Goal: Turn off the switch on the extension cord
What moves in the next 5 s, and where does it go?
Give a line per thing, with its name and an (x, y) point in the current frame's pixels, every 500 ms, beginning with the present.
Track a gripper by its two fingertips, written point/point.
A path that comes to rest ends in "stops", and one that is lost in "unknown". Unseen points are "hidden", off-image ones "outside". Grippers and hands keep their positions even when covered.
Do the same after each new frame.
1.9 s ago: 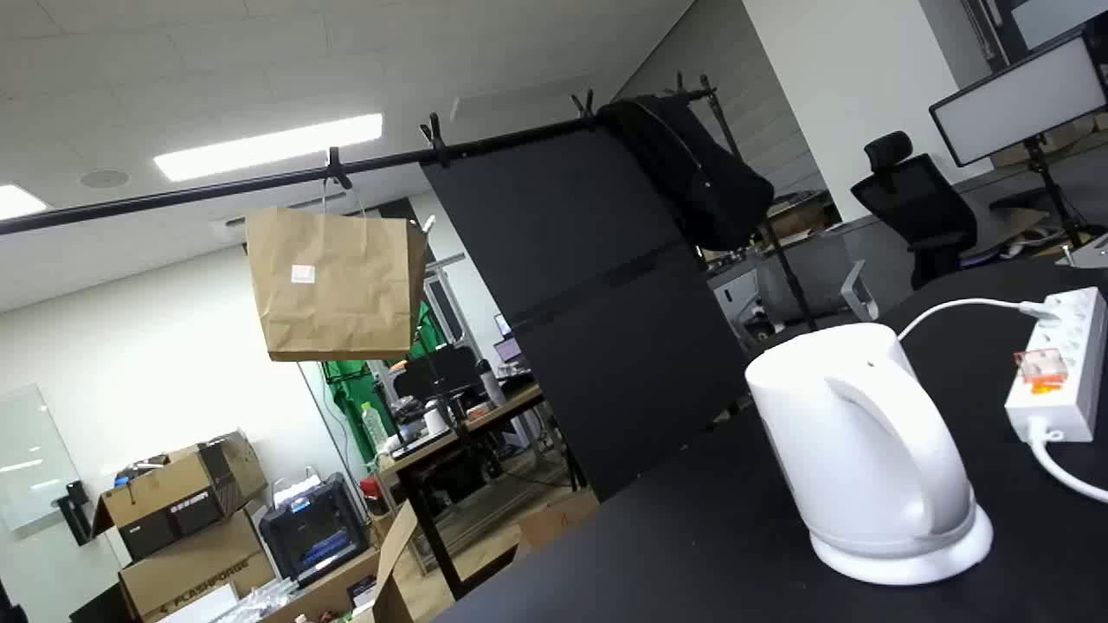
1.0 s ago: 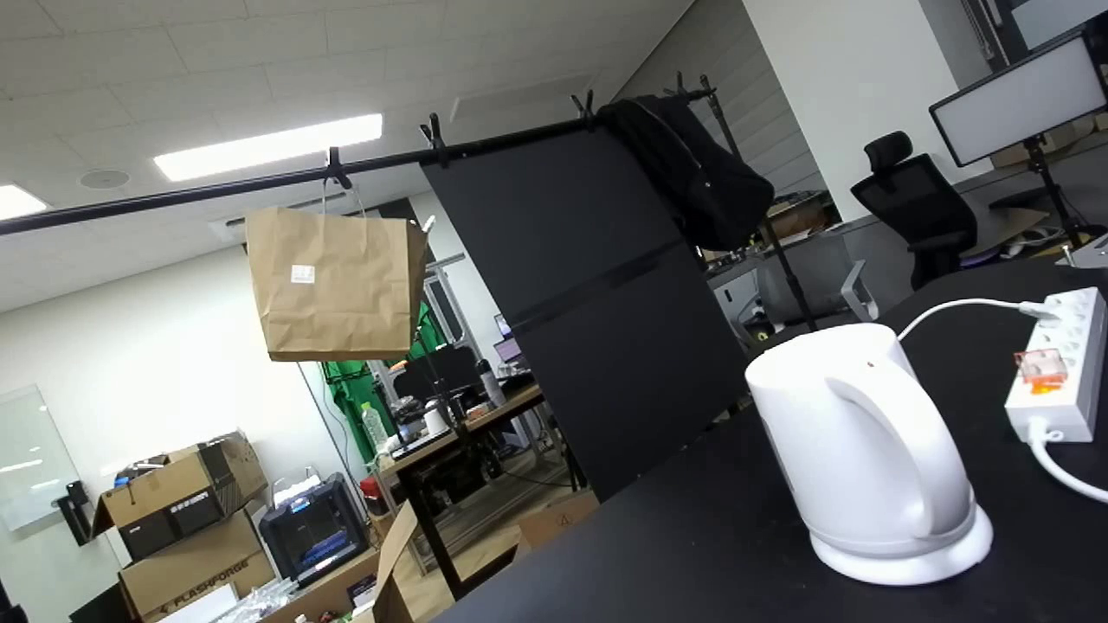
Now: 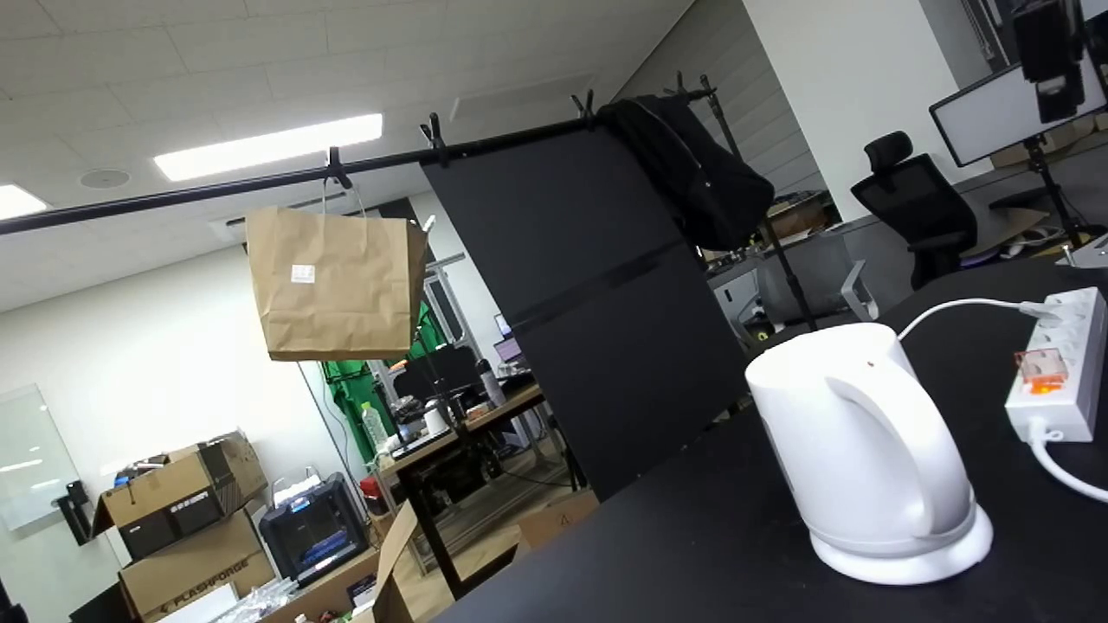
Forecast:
gripper: (1064, 104)/(1058, 115) (1018, 164)/(1018, 166) (995, 214)/(995, 214) (992, 218)/(992, 218) (992, 218)/(992, 218) (984, 229)/(984, 230) (992, 283)/(992, 283) (1005, 327)/(1005, 327) (1020, 353)/(1020, 353) (1035, 366)/(1035, 366) (1045, 378)/(1045, 379)

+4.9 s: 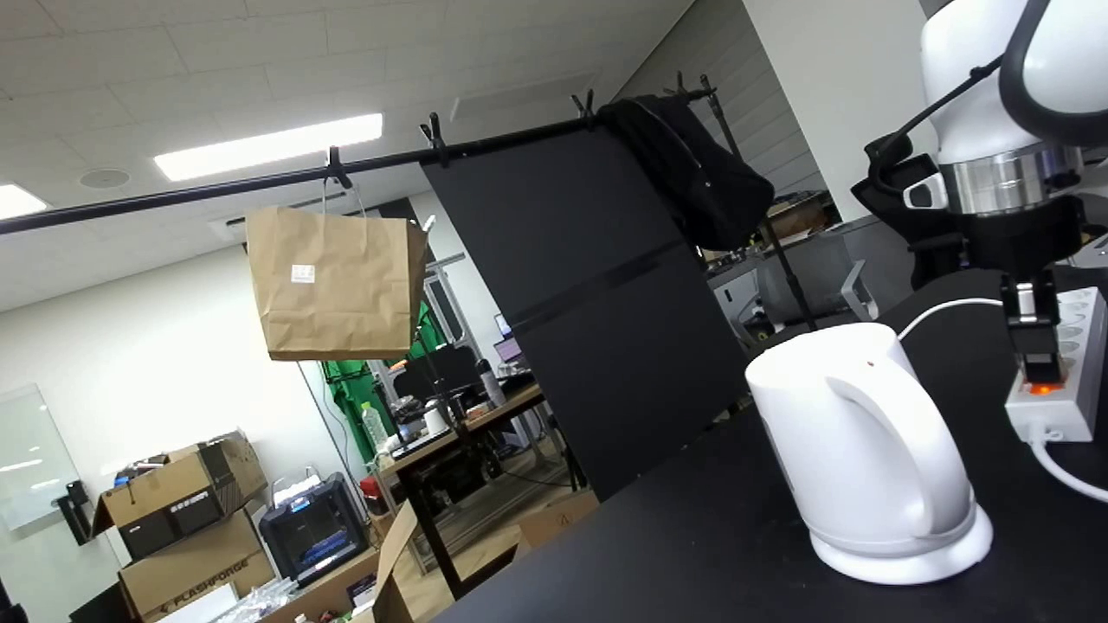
white power strip: (1058, 363) (1058, 363) (1058, 363) (1058, 363) (1053, 363) (1048, 362) (1037, 364) stops
gripper: (1043, 377)/(1043, 377) (1043, 382)/(1043, 383) (1035, 386)/(1035, 386) (1038, 385)/(1039, 385) (1024, 383)/(1024, 383) (1019, 383)/(1019, 383) (1010, 385)/(1010, 385) (1011, 386)/(1011, 386) (1015, 386)/(1015, 386) (1009, 386)/(1009, 386) (1006, 386)/(1006, 387)

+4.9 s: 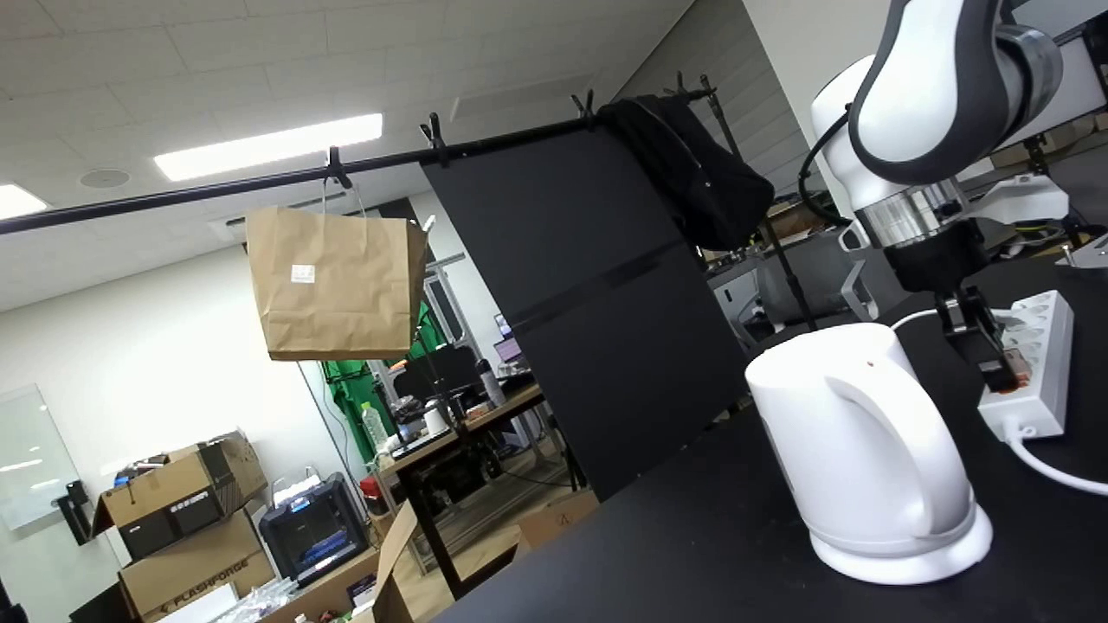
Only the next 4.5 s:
white power strip: (1028, 365) (1025, 367) (1026, 367) (1028, 366) (1039, 365) (1050, 366) (1056, 367) stops
gripper: (1006, 386)/(1006, 387) (1006, 387)/(1006, 387) (1010, 386)/(1010, 386) (1017, 383)/(1017, 383) (1029, 381)/(1029, 382) (1055, 379)/(1055, 380) (1067, 383)/(1067, 384) (1057, 384)/(1058, 385) (971, 297)/(976, 301) (947, 236)/(967, 257)

